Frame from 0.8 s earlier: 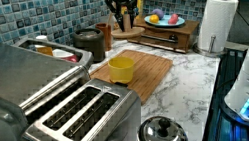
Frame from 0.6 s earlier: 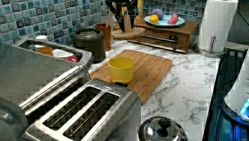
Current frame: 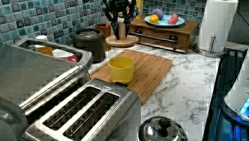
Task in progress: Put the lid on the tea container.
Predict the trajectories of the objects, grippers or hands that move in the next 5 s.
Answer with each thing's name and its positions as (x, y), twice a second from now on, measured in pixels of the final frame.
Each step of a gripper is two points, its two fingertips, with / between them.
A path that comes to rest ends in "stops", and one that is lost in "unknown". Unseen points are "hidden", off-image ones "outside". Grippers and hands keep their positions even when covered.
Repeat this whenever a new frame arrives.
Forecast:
round wooden lid with handle: (122, 39) (115, 36) (112, 32) (108, 27) (98, 12) (90, 6) (89, 16) (90, 25) (88, 26) (88, 23) (88, 25)
black robot gripper: (118, 39)/(126, 37) (111, 36)/(119, 34) (108, 31)/(116, 30) (105, 26)/(113, 25) (94, 11)/(102, 11) (86, 6)/(94, 5) (85, 16)/(93, 14) (86, 25)/(94, 23) (84, 25)/(92, 24) (84, 22)/(92, 21) (84, 25)/(92, 23)

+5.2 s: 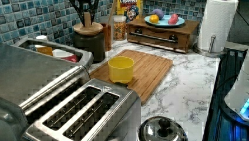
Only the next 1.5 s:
black robot gripper: (84, 26)/(92, 25) (80, 26)/(96, 23) (76, 21)/(95, 19) (76, 21)/(95, 19)

